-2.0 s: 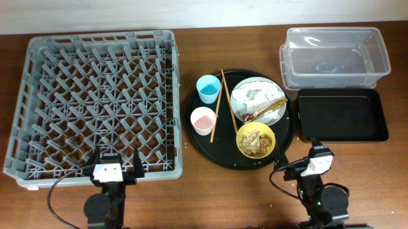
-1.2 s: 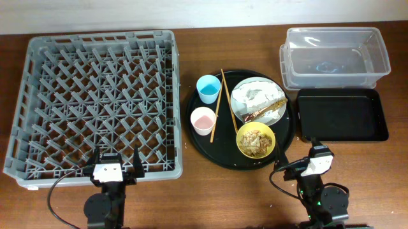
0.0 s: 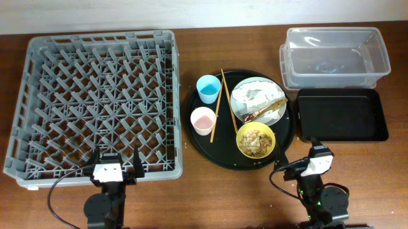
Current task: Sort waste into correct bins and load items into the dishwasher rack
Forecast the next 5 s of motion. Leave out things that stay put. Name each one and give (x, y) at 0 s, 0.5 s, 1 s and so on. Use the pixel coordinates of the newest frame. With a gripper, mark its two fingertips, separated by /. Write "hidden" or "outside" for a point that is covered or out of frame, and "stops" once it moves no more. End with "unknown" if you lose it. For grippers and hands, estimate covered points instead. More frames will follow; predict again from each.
crumpled white napkin: (256, 97) (256, 97) (256, 97) (256, 97) (256, 97) (256, 97) (256, 97) (260, 100) (269, 43) hidden hidden
brown and gold wrapper: (265, 110) (265, 110) (265, 110) (265, 110) (265, 110) (265, 110) (265, 110) (261, 111) (273, 67) (317, 52) hidden
robot's left gripper: (99, 148)/(134, 145) (100, 148)/(135, 145) (97, 143)/(133, 140) (70, 130)/(114, 127) (90, 65)/(130, 67) (109, 72)/(142, 74) stops
robot's right gripper: (278, 141)/(310, 137) (279, 141)/(311, 137) (286, 134)/(323, 128) (290, 100)/(332, 89) (265, 89)/(297, 76) (251, 83)/(278, 74) (259, 87)/(281, 105) (260, 102)/(268, 108) (281, 50)/(281, 50) (336, 39)/(337, 40) (311, 31)/(338, 49)

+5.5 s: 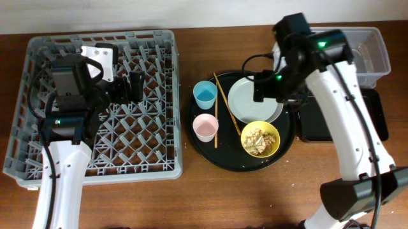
yellow bowl: (260, 139) (260, 139) (258, 139) (257, 139) (257, 132) (311, 90) (342, 94) (315, 112) (285, 131) (264, 143) (264, 143)
food scraps: (259, 142) (259, 142) (257, 142) (257, 142) (256, 135) (314, 94) (338, 122) stops
robot's right gripper: (255, 99)/(282, 101) (239, 129)/(259, 129) (241, 141)/(256, 140) (233, 139)/(244, 138) (240, 139)/(240, 138) (298, 85)/(298, 85) (345, 94)/(345, 95) (348, 89)/(348, 89) (246, 141)/(246, 141) (217, 105)/(231, 104) (212, 122)/(223, 120)

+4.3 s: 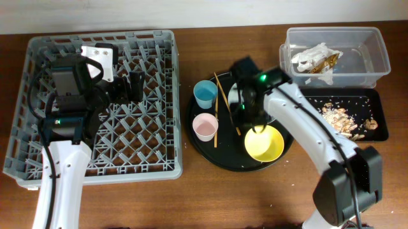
pink cup: (205, 127) (205, 127) (208, 120) (207, 97) (198, 87) (185, 81) (160, 61) (149, 99) (161, 135) (166, 136) (166, 136)
blue cup: (205, 94) (205, 94) (205, 94) (205, 94) (205, 94) (205, 94) (205, 94) (205, 94) (205, 94) (206, 97) (214, 78)
robot's left gripper: (109, 73)/(143, 75) (109, 73)/(143, 75) (111, 76)/(144, 78) (177, 87)/(178, 92) (196, 93)/(194, 95) (195, 86)/(193, 89) (170, 61)/(170, 70) (142, 101)/(161, 97) (147, 136)/(170, 133) (144, 100)/(175, 94) (157, 94)/(182, 85)
robot's right gripper: (237, 125)/(248, 124) (213, 117)/(226, 115) (217, 125)/(218, 125) (240, 82)/(240, 82) (201, 85)/(201, 85) (198, 89)/(198, 89) (232, 81)/(239, 82) (236, 84)/(248, 86) (238, 88)/(250, 90) (214, 92)/(223, 92) (225, 77)/(225, 77)

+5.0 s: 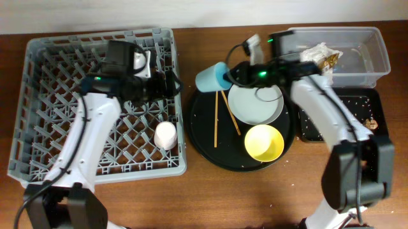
yellow bowl: (264, 143) (264, 143) (264, 143) (264, 143) (264, 143) (264, 143) (264, 143) (265, 143) (240, 105) (167, 59) (132, 43)
blue cup: (214, 78) (194, 76) (176, 75) (165, 85) (160, 103) stops
robot's left gripper: (157, 94)/(182, 85) (196, 81)/(200, 84) (192, 77)/(196, 80) (137, 93)/(157, 92) (147, 90)/(175, 89) (161, 77)/(190, 76) (173, 78)/(202, 80) (250, 133)/(261, 138) (252, 136)/(252, 136) (123, 47)/(123, 47) (124, 36)/(124, 36)
robot's right gripper: (225, 77)/(225, 77) (202, 71)/(202, 71) (199, 70)/(204, 65) (223, 65)/(239, 69) (225, 73)/(244, 78) (237, 92)/(248, 92) (273, 116)/(277, 117) (322, 97)/(350, 116) stops

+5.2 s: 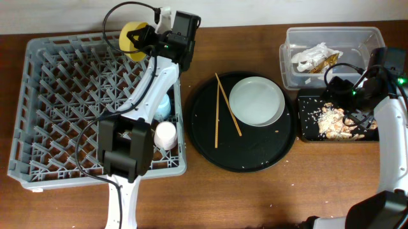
yellow bowl: (134, 41) (148, 45) (156, 59) (161, 67) (161, 67) (161, 67) (161, 67) (161, 67) (161, 67) hidden (161, 67)
pale grey plate: (257, 101) (257, 101) (257, 101) (257, 101) (227, 75) (150, 38) (109, 44) (118, 50) (126, 55) stops
wooden chopstick: (228, 104) (228, 104) (228, 104) (228, 104) (228, 104) (228, 104) (229, 104) (229, 104) (230, 104) (186, 80) (133, 112)
robot's left gripper: (129, 35)/(129, 35) (146, 40)/(146, 40) (193, 49)/(204, 59) (234, 83)/(244, 89) (231, 69)/(231, 69) (120, 20)/(120, 20) (107, 40)/(107, 40) (197, 66)/(216, 71) (226, 107)/(238, 108) (192, 81)/(192, 81) (135, 109)/(135, 109)

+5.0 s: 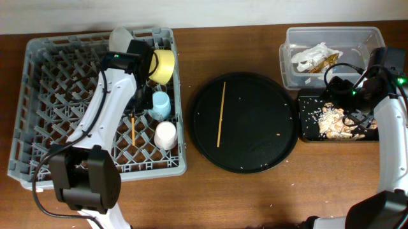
wooden chopstick: (133, 112) (137, 114) (141, 116) stops
wooden chopstick: (221, 114) (223, 115) (224, 115) (223, 102) (200, 89) (149, 107) (140, 113) (142, 116) stops
robot's left gripper: (135, 109)/(135, 109) (196, 95)/(212, 98) (220, 115)/(231, 118) (225, 120)/(225, 120) (183, 65)/(183, 65) (140, 112)/(140, 112) (127, 105)/(138, 103) (86, 94)/(128, 84) (86, 94)/(128, 84) (86, 94)/(128, 84) (85, 107)/(125, 96)
robot's right gripper: (322, 97)/(350, 115) (322, 97)/(350, 116) (322, 97)/(350, 116) (322, 97)/(350, 116) (322, 97)/(350, 115) (322, 97)/(350, 115) (322, 97)/(350, 115) (299, 89)/(334, 99) (284, 138)/(319, 132) (276, 142)/(309, 136) (276, 143)/(309, 136)

